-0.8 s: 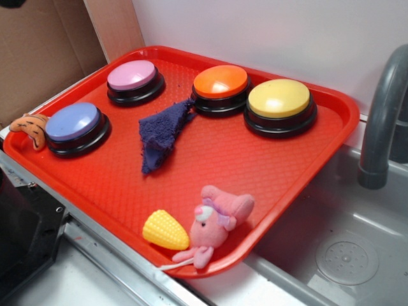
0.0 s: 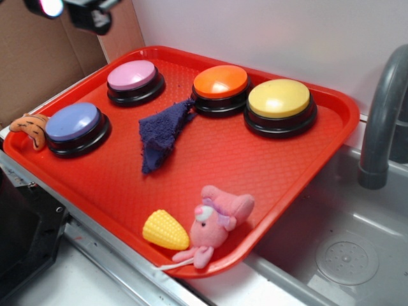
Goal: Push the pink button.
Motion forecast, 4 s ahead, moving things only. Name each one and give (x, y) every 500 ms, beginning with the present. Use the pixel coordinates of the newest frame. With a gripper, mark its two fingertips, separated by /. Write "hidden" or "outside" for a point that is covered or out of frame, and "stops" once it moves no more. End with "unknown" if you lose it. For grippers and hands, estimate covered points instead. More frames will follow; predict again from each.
robot's right gripper: (52, 20)/(93, 31) (107, 38)/(145, 38) (111, 54)/(147, 51) (123, 71)/(157, 69) (123, 68)/(155, 68) (103, 49)/(133, 44) (99, 35)/(133, 28) (92, 16)/(127, 10) (89, 9)/(124, 2)

